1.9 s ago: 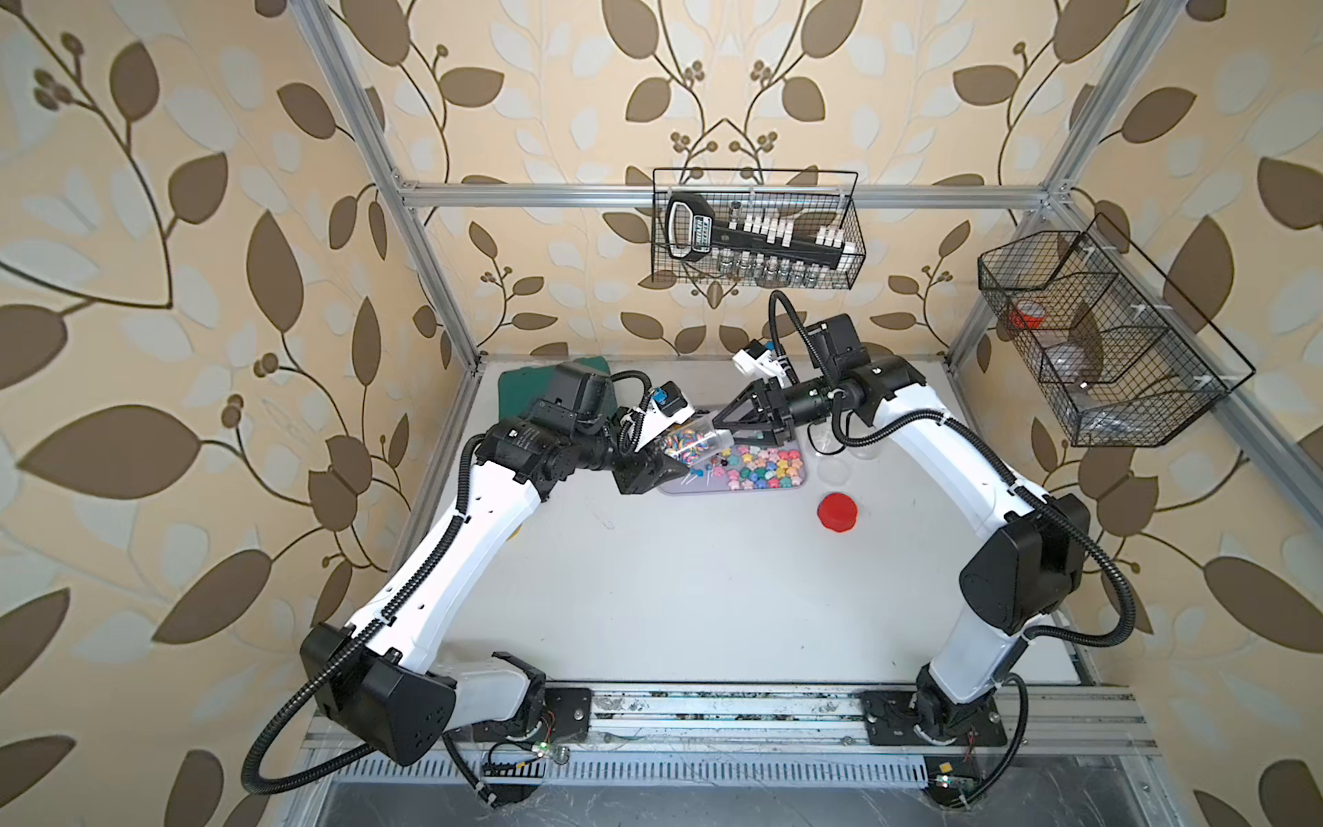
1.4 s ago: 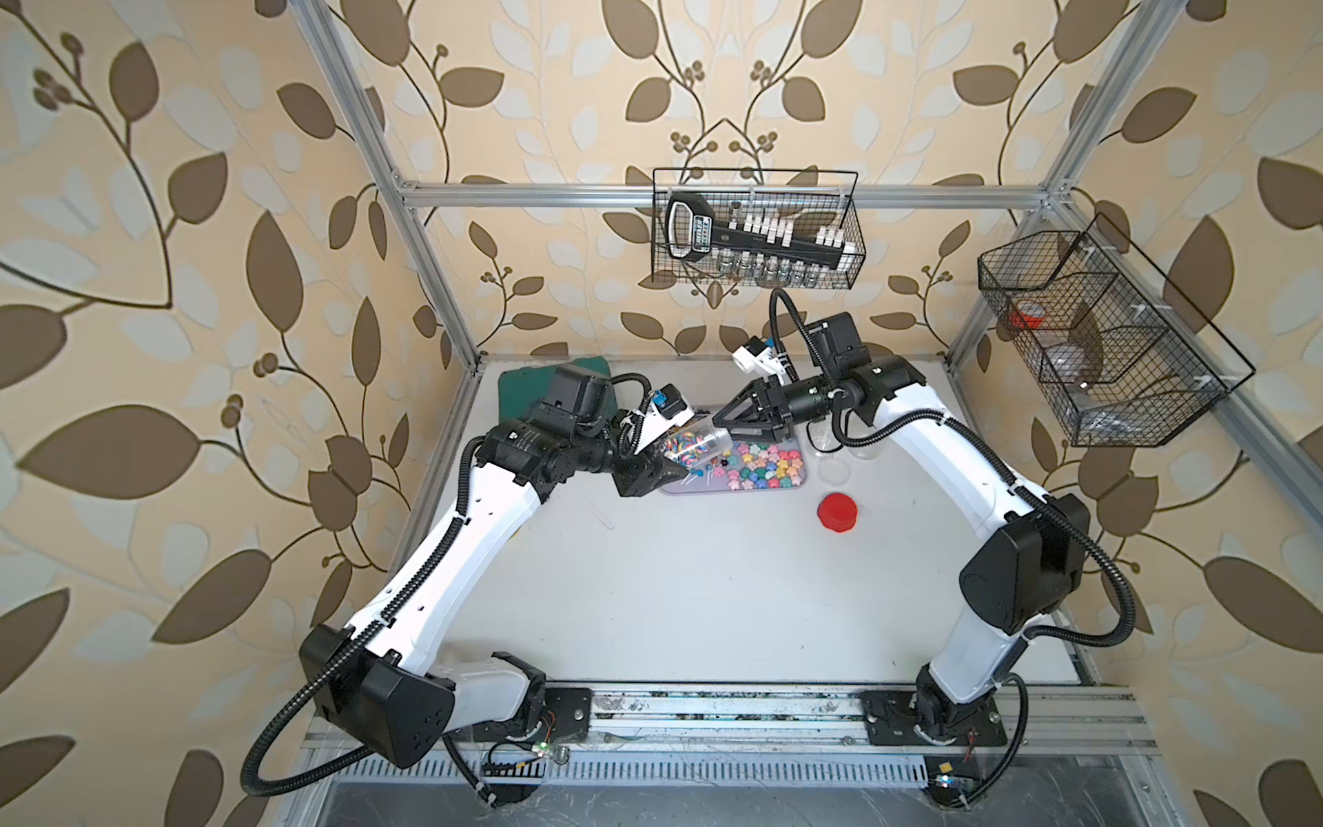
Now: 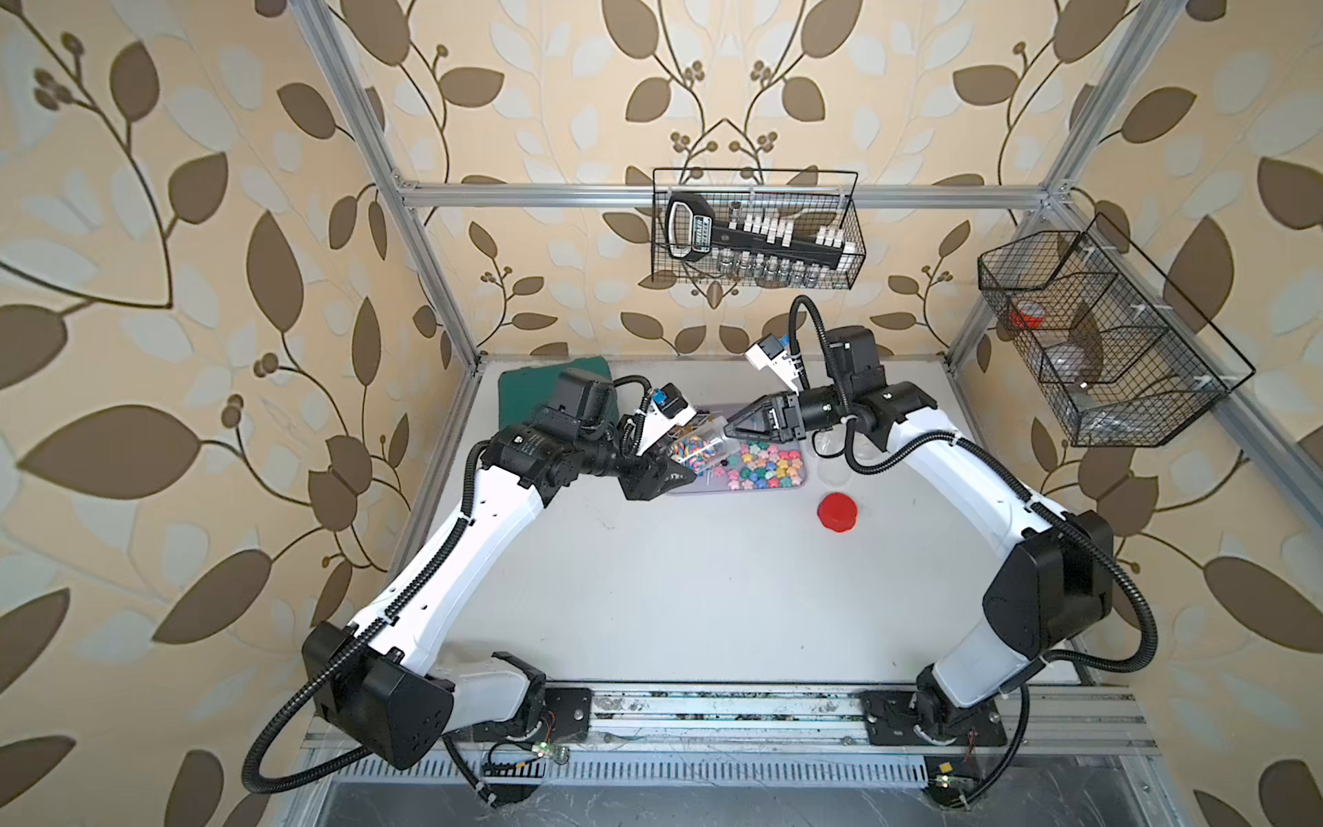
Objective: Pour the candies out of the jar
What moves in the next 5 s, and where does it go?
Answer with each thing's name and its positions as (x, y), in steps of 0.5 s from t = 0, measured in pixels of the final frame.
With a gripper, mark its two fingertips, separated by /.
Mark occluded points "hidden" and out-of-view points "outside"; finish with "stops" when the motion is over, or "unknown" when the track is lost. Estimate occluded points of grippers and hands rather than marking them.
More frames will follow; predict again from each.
clear plastic candy jar: (701, 440) (704, 440) (708, 440) (711, 440) (709, 438) (694, 437) (653, 420) (597, 393) stops
clear round jar lid: (730, 430) (733, 449) (737, 469) (740, 488) (715, 571) (715, 571) (715, 571) hidden hidden hidden hidden
robot's left gripper: (678, 449)/(693, 475) (682, 449)/(696, 475) (686, 443)/(699, 470) (688, 443)/(701, 469) (688, 443)/(701, 470) (681, 445)/(697, 470) (618, 414)/(646, 428) (582, 408)/(612, 417) (577, 414)/(608, 423) stops
robot's right gripper: (725, 431)/(724, 429) (731, 433)/(728, 425) (738, 426)/(734, 419) (752, 414)/(748, 408) (748, 422)/(753, 418) (748, 465)/(771, 463) (718, 546)/(758, 530) (697, 584)/(736, 563) (698, 585)/(736, 565) stops

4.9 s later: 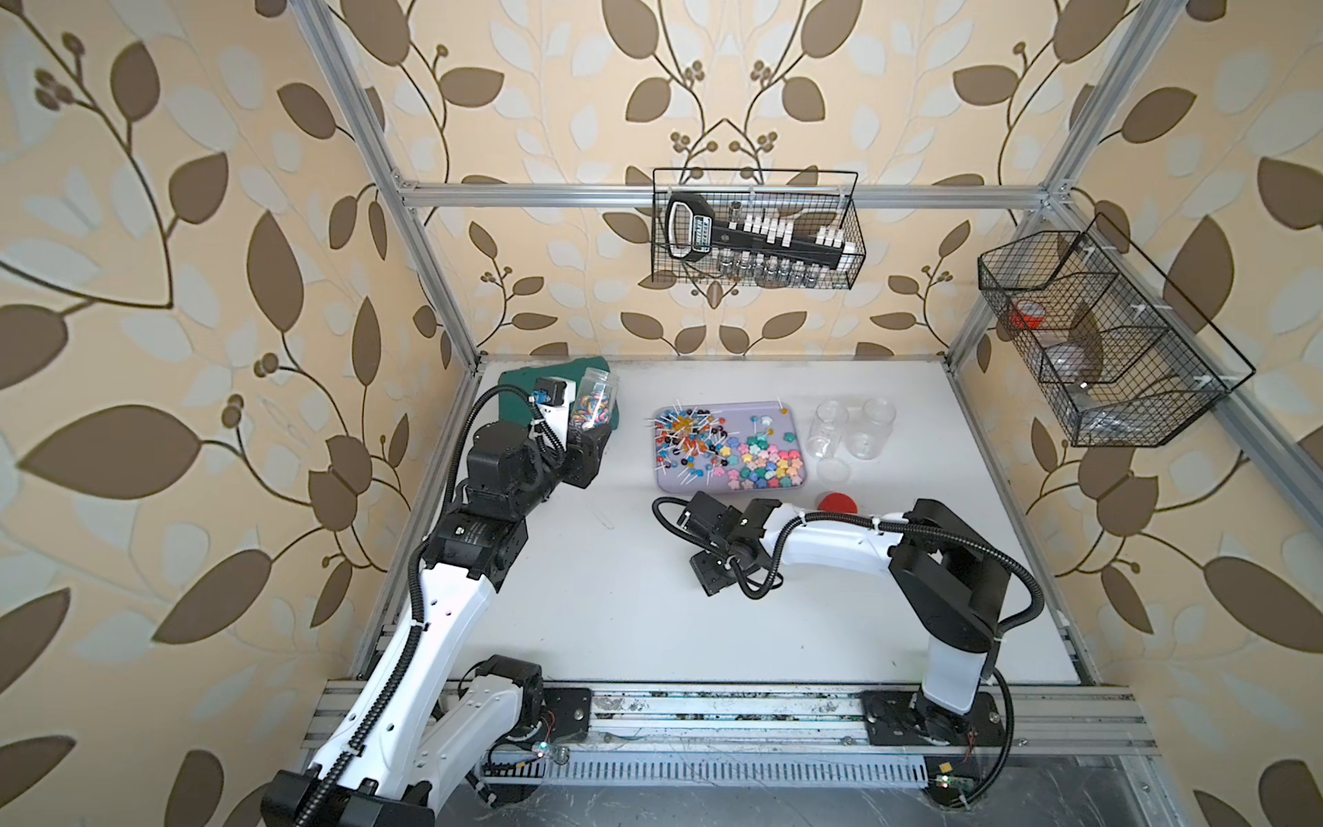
clear plastic candy jar: (591, 401) (591, 401) (591, 401) (592, 402) (594, 403) (597, 405) (613, 416) (636, 422) (657, 423) (668, 427) (669, 444)
robot's left gripper: (577, 418)/(608, 427) (577, 418)/(608, 427) (577, 418)/(608, 427) (577, 418)/(608, 427) (579, 419)/(610, 427) (581, 420)/(611, 428) (601, 428)/(628, 440) (622, 434)/(645, 449) (639, 435)/(660, 448) (651, 431)/(674, 442) (661, 452)/(686, 463)
robot's right gripper: (704, 580)/(730, 566) (722, 562)/(747, 550) (751, 550)/(777, 542) (805, 538)/(833, 535) (838, 522)/(867, 524) (869, 497)/(898, 502) (862, 501)/(891, 506) (857, 487)/(894, 494) (855, 456)/(892, 466) (844, 464)/(878, 474) (839, 474)/(872, 484)

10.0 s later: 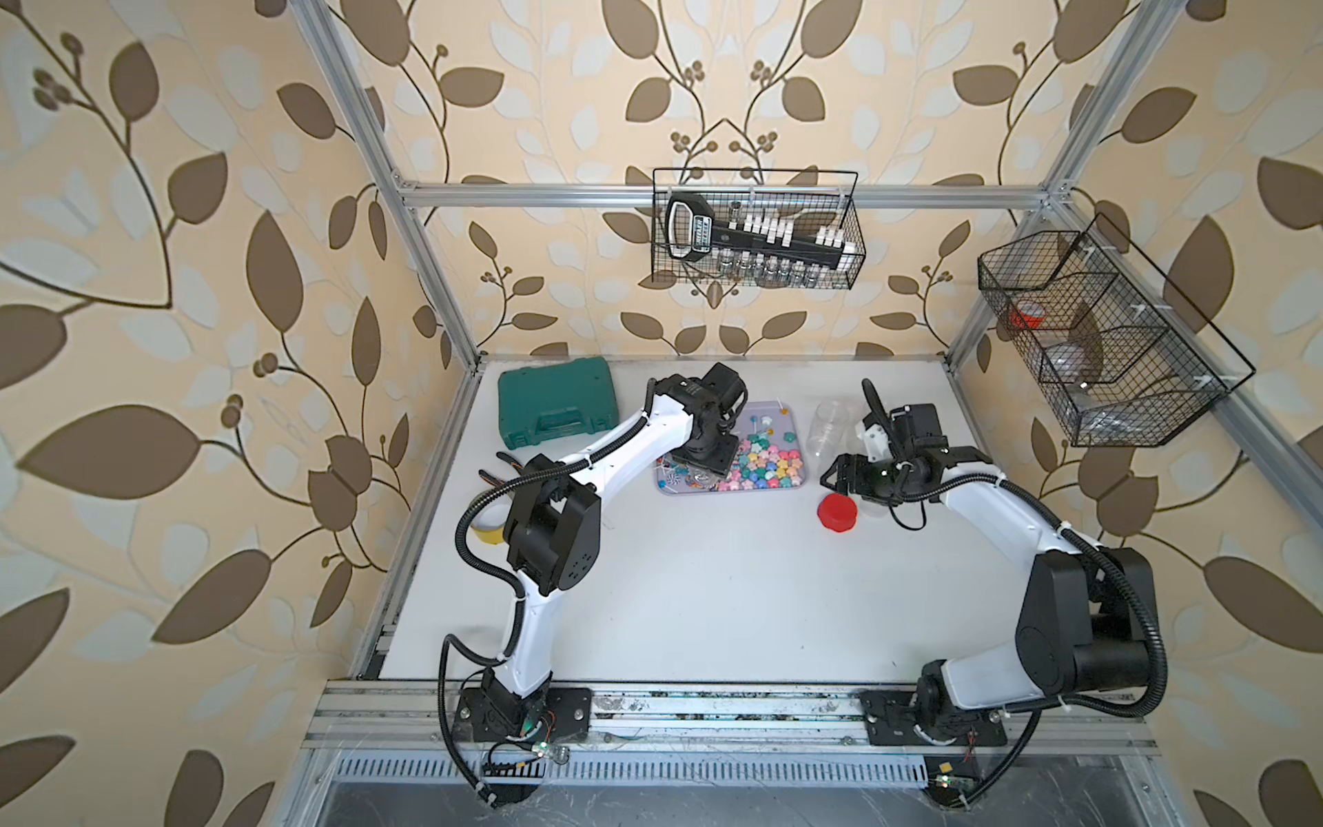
clear plastic candy jar: (701, 459) (697, 457) (697, 445) (685, 472) (686, 470) (685, 476) (687, 460) (690, 444) (714, 436) (736, 441) (740, 443)
robot's left gripper: (700, 462)/(727, 471) (699, 454)/(727, 462) (699, 449)/(727, 451) (680, 488)/(708, 492) (680, 481)/(708, 486) (677, 491)/(704, 496) (681, 468)/(709, 473) (684, 440)/(713, 448) (700, 450)/(722, 462) (722, 459)/(735, 471) (727, 461)/(738, 473)
robot's right gripper: (822, 481)/(854, 489) (812, 478)/(842, 485) (795, 479)/(822, 483) (794, 480)/(821, 485) (794, 481)/(821, 486) (794, 482)/(821, 486) (794, 482)/(821, 487) (796, 479)/(824, 482) (799, 429)/(819, 428) (786, 422)/(789, 422) (769, 433)/(767, 433)

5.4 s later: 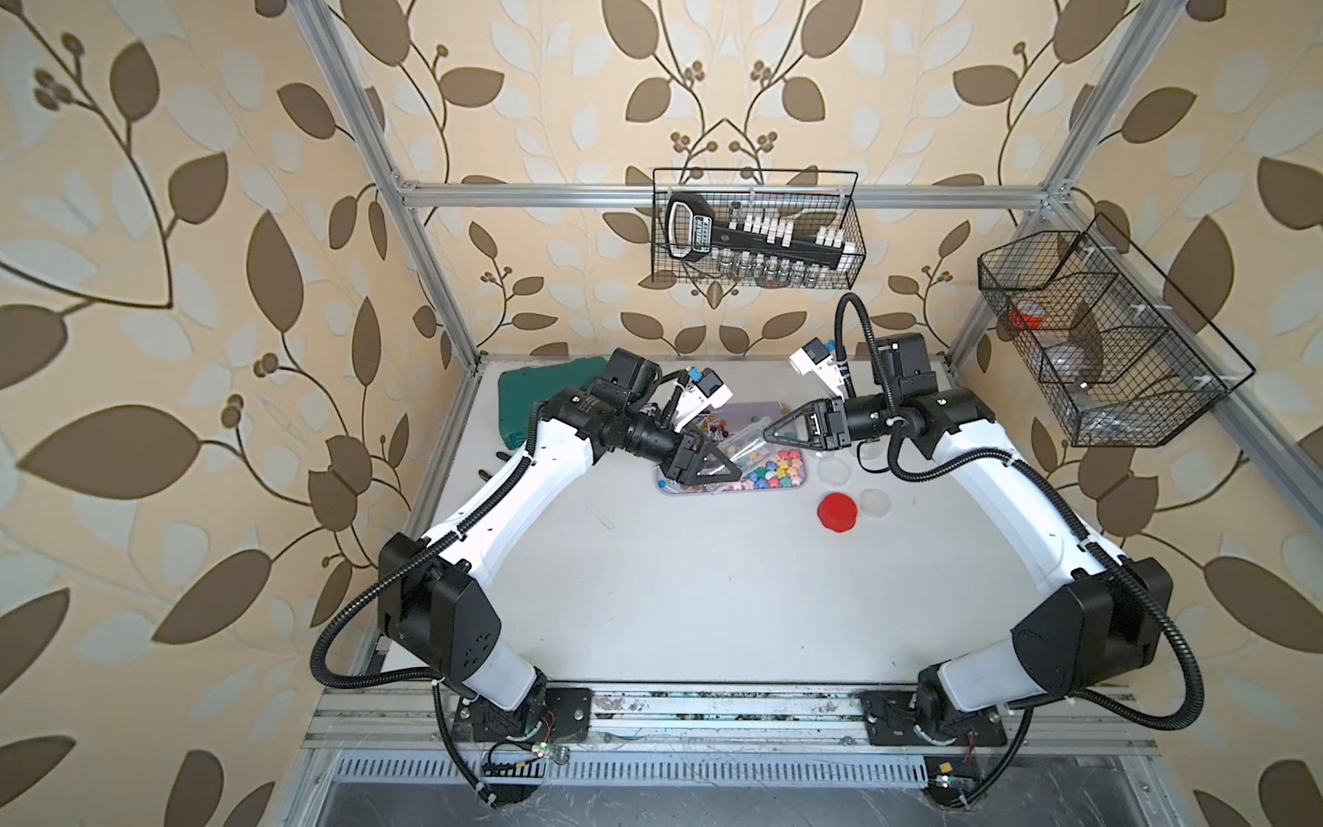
clear plastic candy jar: (740, 445) (740, 448) (738, 447) (745, 448) (794, 459) (800, 486) (793, 511) stops
robot's left gripper: (727, 462)/(738, 474) (726, 465)/(737, 477) (726, 461)/(738, 474) (724, 448)/(744, 471) (679, 409)/(717, 437) (590, 421)/(648, 436) (567, 437)/(627, 448) (569, 446)/(627, 462) (631, 414)/(680, 431) (552, 430)/(605, 433) (526, 475)/(580, 472)
robot's right gripper: (765, 435)/(764, 435) (766, 436)/(766, 436) (767, 436)/(766, 436) (766, 439)/(766, 439) (802, 447)/(804, 447) (805, 482)/(807, 482) (787, 506)/(789, 506) (775, 503)/(799, 498) (786, 439)/(839, 436) (860, 415)/(916, 424) (854, 456)/(909, 457)

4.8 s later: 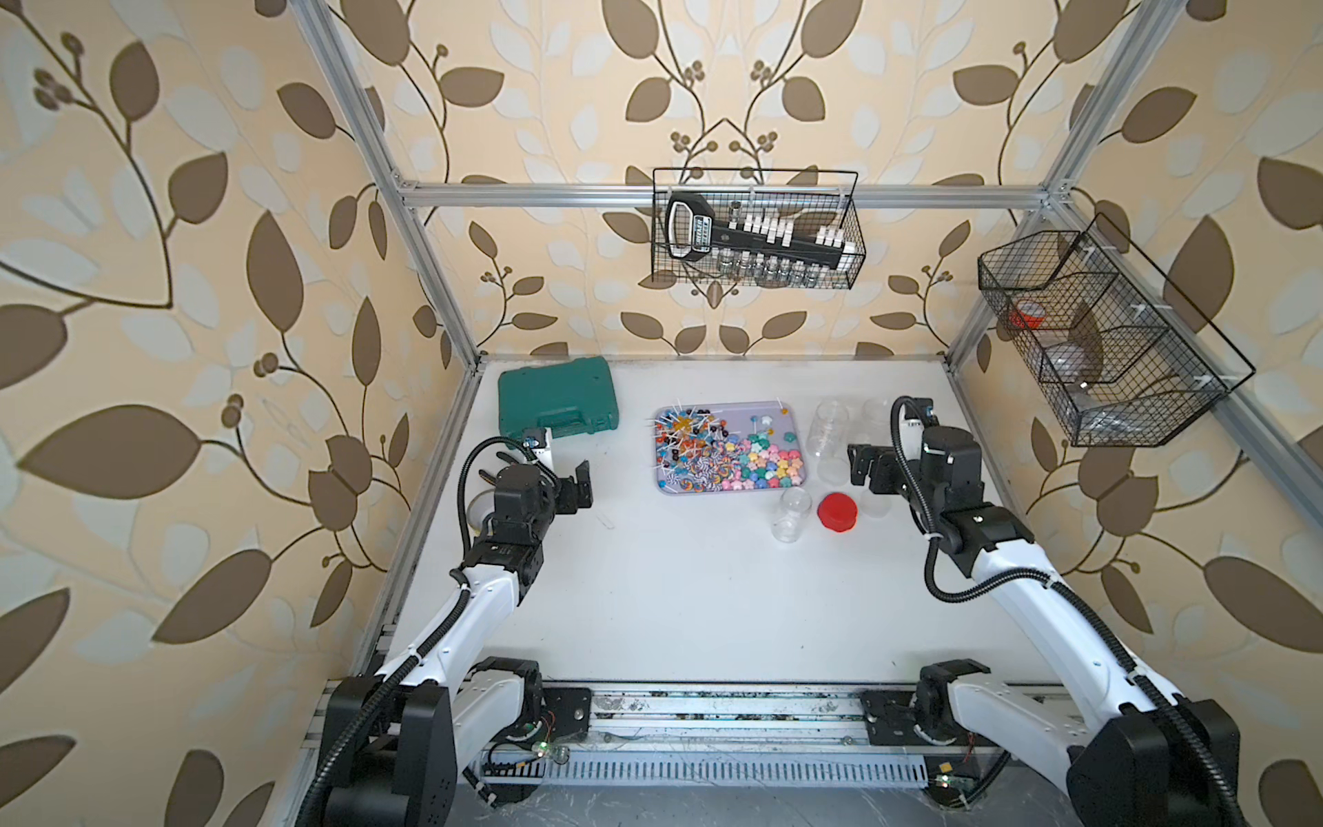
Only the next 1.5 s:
robot's right gripper: (851, 449)/(905, 450) (863, 458)/(918, 461) (863, 464)/(916, 465) (859, 474)/(909, 474)

